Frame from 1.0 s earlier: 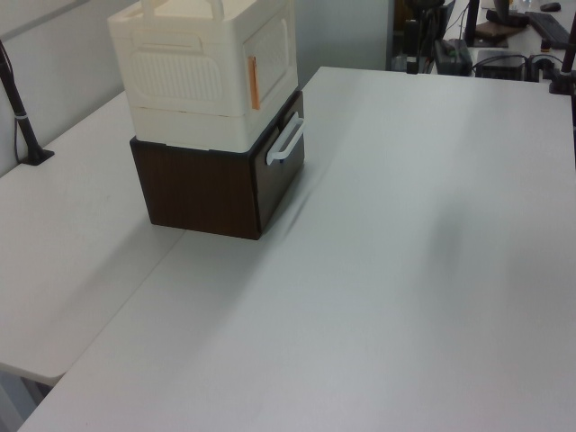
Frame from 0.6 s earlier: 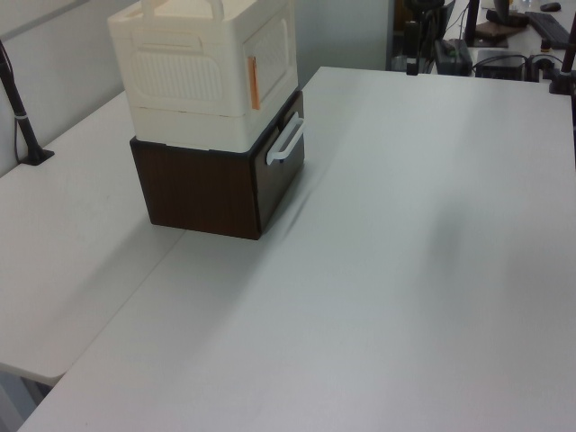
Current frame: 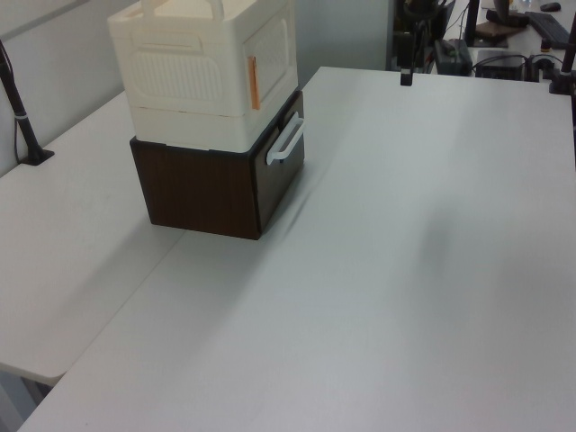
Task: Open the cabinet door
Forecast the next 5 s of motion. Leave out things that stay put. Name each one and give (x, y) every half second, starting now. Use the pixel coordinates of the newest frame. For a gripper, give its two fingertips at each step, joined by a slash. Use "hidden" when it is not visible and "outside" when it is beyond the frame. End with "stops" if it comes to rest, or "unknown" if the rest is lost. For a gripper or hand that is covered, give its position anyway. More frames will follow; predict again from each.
cream cabinet door with orange handle: (269, 61) (269, 61) (269, 61) (269, 61) (269, 61) (269, 61) (269, 61) (271, 61) (285, 63) (319, 58) (336, 52)
gripper: (418, 66)/(407, 84) (389, 55)/(378, 71) (336, 59)/(325, 76) (288, 56)/(273, 72) (267, 56)/(253, 75) (259, 64)/(251, 79) (256, 72)/(251, 80) (255, 78)/(252, 82) (290, 78)/(287, 83) (369, 49)/(356, 71) (411, 14)/(404, 36)

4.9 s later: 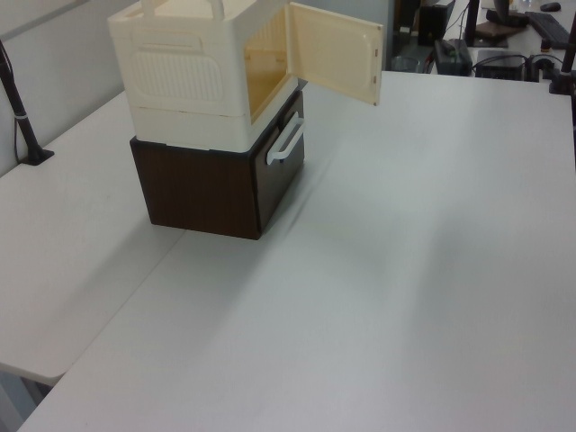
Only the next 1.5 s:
cream cabinet door with orange handle: (335, 52) (343, 47) (347, 43) (349, 35)
gripper: (411, 17)/(404, 40) outside/(378, 16) (386, 21)/(375, 36) (397, 39)/(385, 56)

